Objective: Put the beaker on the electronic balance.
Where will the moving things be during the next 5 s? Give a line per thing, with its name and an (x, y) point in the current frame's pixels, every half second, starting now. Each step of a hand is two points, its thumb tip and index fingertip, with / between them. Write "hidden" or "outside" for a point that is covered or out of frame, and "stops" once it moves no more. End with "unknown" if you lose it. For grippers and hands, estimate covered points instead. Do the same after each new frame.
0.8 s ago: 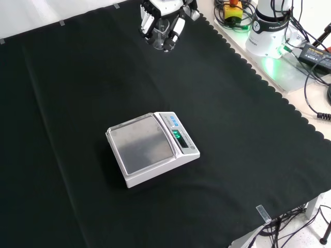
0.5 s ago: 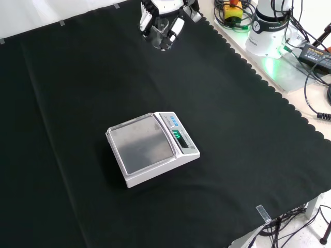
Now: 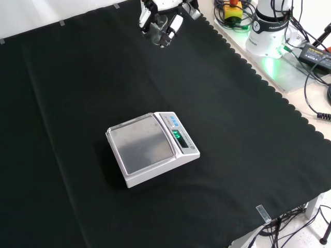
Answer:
clear glass beaker: (158, 29) (156, 40) (152, 52) (149, 65) (138, 84) (130, 109) (134, 111) (139, 112) (141, 112) (140, 111) (139, 109)
five-fingered robot hand: (163, 43)/(147, 36) (160, 54)/(144, 47) (158, 66)/(141, 59) (158, 80)/(138, 73) (148, 97)/(127, 91) (141, 121)/(119, 120) (145, 122)/(124, 121) (149, 123)/(130, 122) (151, 123)/(132, 122) (150, 121)/(131, 120) (148, 118)/(130, 117)

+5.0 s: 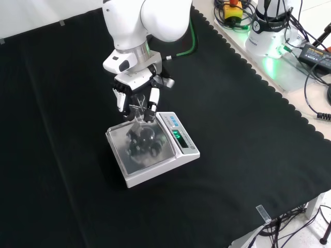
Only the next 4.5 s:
clear glass beaker: (139, 109) (139, 110) (140, 118) (156, 132) (145, 124) (144, 125) (145, 123) (146, 121) stops
five-fingered robot hand: (148, 118)/(130, 117) (148, 119)/(130, 119) (150, 126)/(131, 126) (167, 142)/(147, 143) (156, 133)/(137, 134) (155, 134)/(136, 135) (154, 126)/(127, 132) (152, 115)/(117, 125) (146, 86)/(111, 100) (141, 64)/(108, 80)

